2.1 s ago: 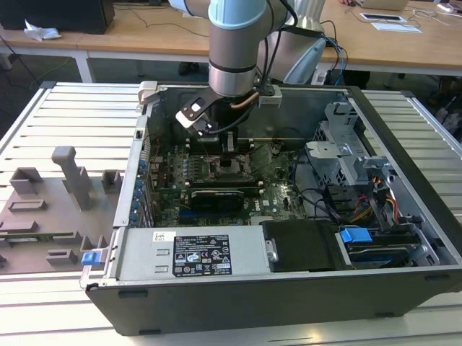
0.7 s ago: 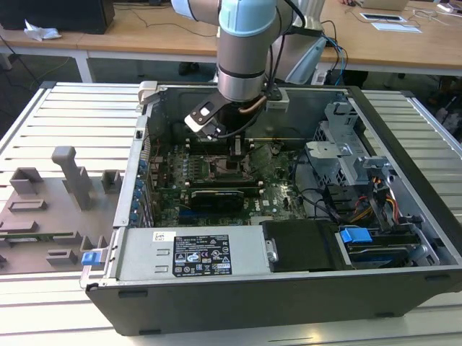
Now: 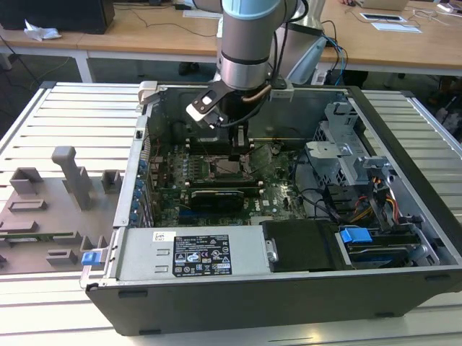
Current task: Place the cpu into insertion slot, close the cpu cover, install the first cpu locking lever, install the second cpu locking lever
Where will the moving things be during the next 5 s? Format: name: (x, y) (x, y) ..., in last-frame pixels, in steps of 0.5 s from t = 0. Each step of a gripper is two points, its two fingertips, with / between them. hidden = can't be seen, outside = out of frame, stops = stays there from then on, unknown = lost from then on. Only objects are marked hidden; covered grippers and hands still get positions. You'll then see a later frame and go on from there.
gripper: (234, 161)/(234, 161) (235, 152)/(235, 151) (236, 142)/(236, 142) (237, 136)/(237, 136) (237, 133)/(237, 133) (237, 133)/(237, 133) (237, 133)/(237, 133) (241, 133)/(241, 133) (250, 133)/(250, 133) (257, 133)/(257, 133) (264, 133)/(264, 133)

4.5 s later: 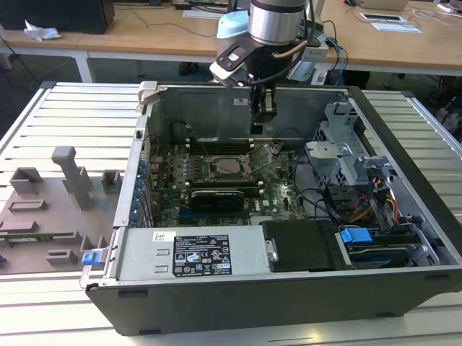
gripper: (257, 133)/(257, 133) (264, 133)/(264, 133) (269, 133)/(269, 133) (274, 133)/(274, 133) (278, 133)/(278, 133) (284, 133)/(284, 133) (287, 134)/(287, 134) (287, 136)/(287, 136) stops

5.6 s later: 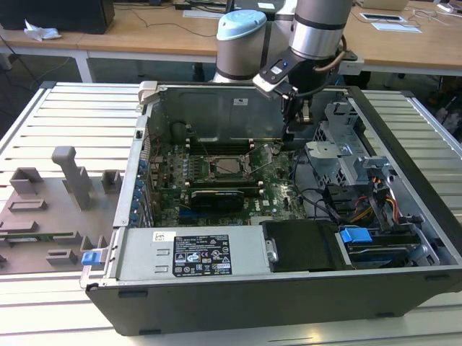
gripper: (287, 140)/(287, 140) (286, 143)/(286, 143) (286, 145)/(285, 145) (285, 147)/(285, 147) (284, 149)/(284, 149) (284, 151)/(284, 150) (284, 152)/(284, 151) (283, 153)/(283, 153) (282, 156)/(282, 156) (276, 156)/(276, 156) (272, 156)/(272, 156)

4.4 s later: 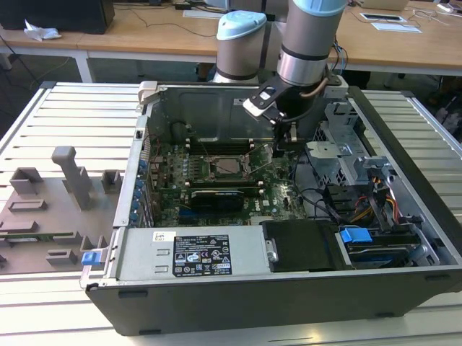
metal CPU socket cover: (259, 158) (257, 157) (255, 157) (253, 156) (251, 156) (250, 155) (248, 155) (246, 155) (245, 155) (244, 155) (236, 161)
gripper: (278, 156)/(278, 156) (272, 156)/(272, 156) (269, 156)/(269, 156) (266, 156)/(266, 156) (264, 156)/(264, 156) (261, 156)/(261, 156) (259, 156)/(259, 156) (257, 156)/(257, 156) (255, 156)/(255, 156) stops

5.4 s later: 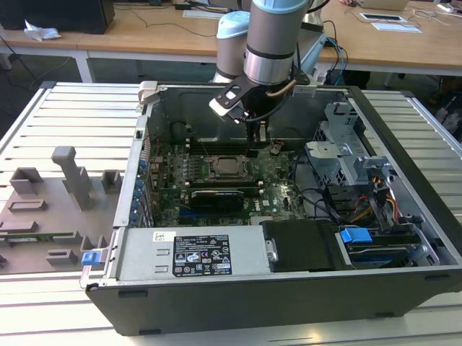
gripper: (252, 156)/(252, 156) (251, 156)/(251, 156) (250, 156)/(250, 156) (247, 156)/(247, 156) (242, 157)/(242, 157) (234, 159)/(234, 159) (232, 158)/(232, 157) (232, 151)/(232, 151) (233, 146)/(233, 146) stops

